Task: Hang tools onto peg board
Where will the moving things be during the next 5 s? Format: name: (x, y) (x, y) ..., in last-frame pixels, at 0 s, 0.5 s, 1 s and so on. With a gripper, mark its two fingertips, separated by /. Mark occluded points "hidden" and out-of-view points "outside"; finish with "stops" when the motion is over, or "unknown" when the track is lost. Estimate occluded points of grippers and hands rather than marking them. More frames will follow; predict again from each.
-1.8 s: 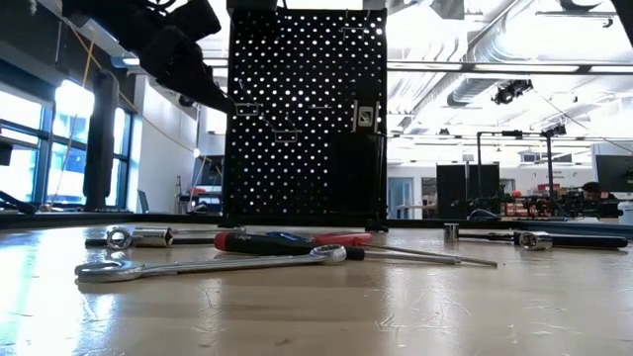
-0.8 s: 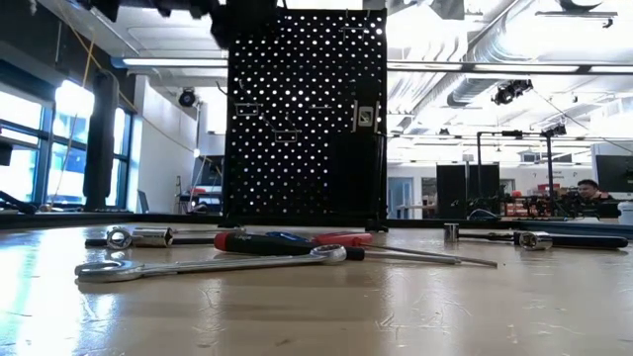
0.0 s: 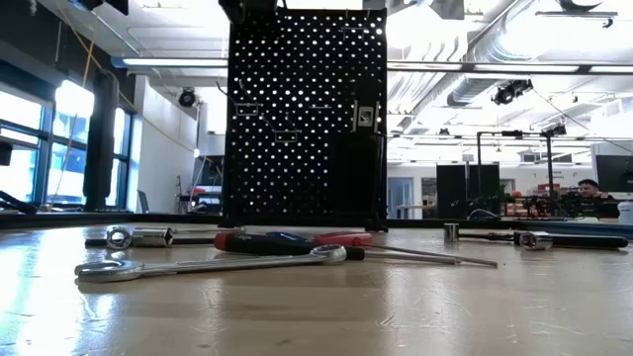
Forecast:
robot's right gripper: outside outside outside outside outside outside outside outside outside (332, 8)/outside (347, 18)/(344, 8)

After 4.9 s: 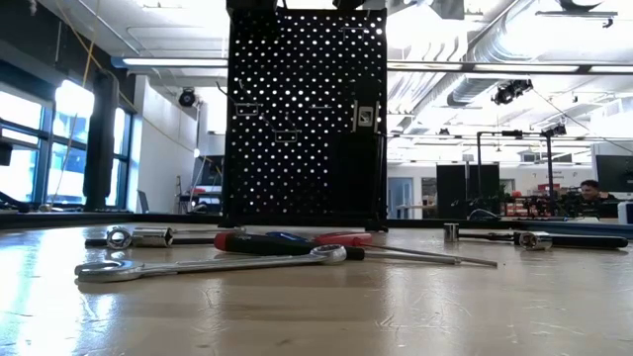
large chrome socket: (119, 238) (119, 238) (119, 238) (119, 238) (119, 238) (119, 238) (119, 238) (119, 238) (119, 238) (86, 244) (55, 250)
medium chrome socket: (152, 237) (152, 237) (152, 237) (152, 237) (152, 237) (152, 237) (152, 237) (152, 237) (164, 238) (201, 239) (222, 239)
black and red screwdriver: (316, 249) (316, 249) (316, 249) (316, 249) (316, 249) (316, 249) (316, 249) (316, 249) (316, 249) (333, 250) (344, 251)
robot's left gripper: outside outside outside outside outside outside (151, 63)/(125, 41) (134, 146)/(99, 137) (142, 230)/(105, 234) (136, 242)/(133, 242) (140, 223)/(140, 223)
robot's right gripper: (343, 16)/(341, 6) (348, 19)/(345, 9) (347, 18)/(345, 8) (349, 20)/(346, 9) (360, 26)/(355, 16) (392, 16)/(386, 11) outside (404, 1)/outside outside outside outside

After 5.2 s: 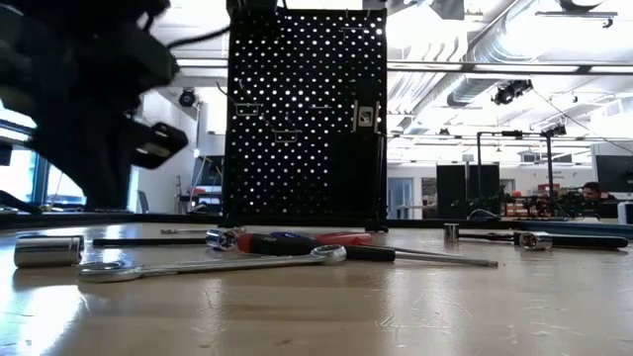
large chrome socket: (48, 251) (53, 259) (70, 264) (121, 257) stops
silver combination wrench: (212, 265) (212, 265) (224, 264) (267, 261) stops
blue-handled screwdriver: (219, 241) (219, 241) (219, 241) (219, 241) (219, 241) (225, 240) (234, 238) (235, 238) (254, 238) (262, 237) (262, 237)
robot's left gripper: (118, 180)/(111, 178) (90, 211)/(25, 194) (148, 240)/(102, 238) (222, 228)/(210, 231) (232, 228)/(222, 232) (249, 222)/(244, 226) (265, 214)/(261, 215) (265, 213)/(261, 215) (271, 159)/(268, 155) (276, 44)/(275, 31) outside
robot's right gripper: outside/(383, 1) (365, 67)/(352, 65) (330, 82)/(320, 84) (326, 102)/(310, 109) (295, 156)/(287, 158) (274, 211)/(269, 210) (271, 227)/(271, 222) (268, 241)/(269, 238) (292, 237)/(291, 232) (290, 115)/(289, 114) (294, 14)/(295, 10)

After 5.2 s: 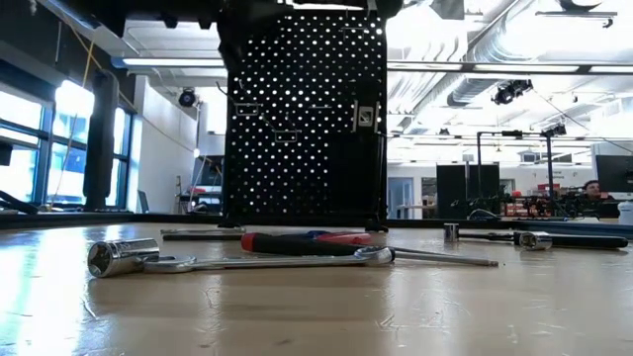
robot's right gripper: outside outside outside outside outside outside outside (329, 8)/outside (330, 13)/(334, 4) (332, 21)/(336, 13) (332, 21)/(336, 12)

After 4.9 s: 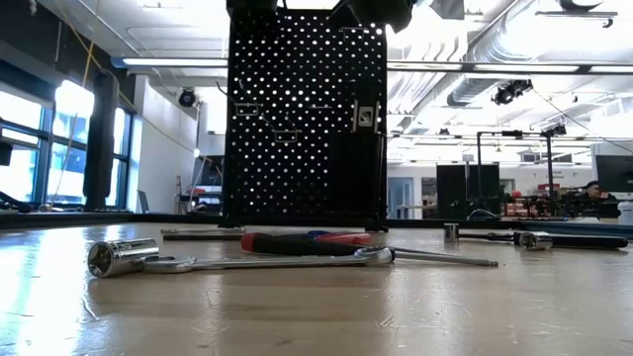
robot's left gripper: outside outside outside outside outside (8, 9)/outside outside outside outside outside outside
robot's right gripper: (332, 21)/(336, 12) (332, 21)/(336, 12) (333, 25)/(337, 16) (331, 37)/(335, 29) (329, 37)/(332, 29) (328, 36)/(331, 29) (326, 42)/(329, 35) stops

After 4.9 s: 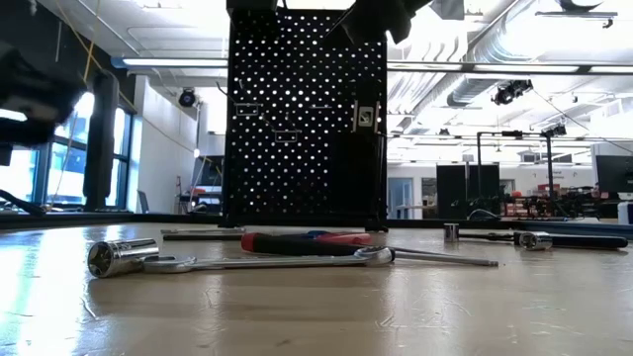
robot's left gripper: outside outside outside (11, 207)/outside (125, 72)/(110, 68) outside outside outside outside outside outside
robot's right gripper: (324, 44)/(327, 39) (326, 48)/(329, 43) (327, 49)/(329, 43) (330, 49)/(333, 43) (335, 37)/(337, 30) outside outside outside outside outside outside

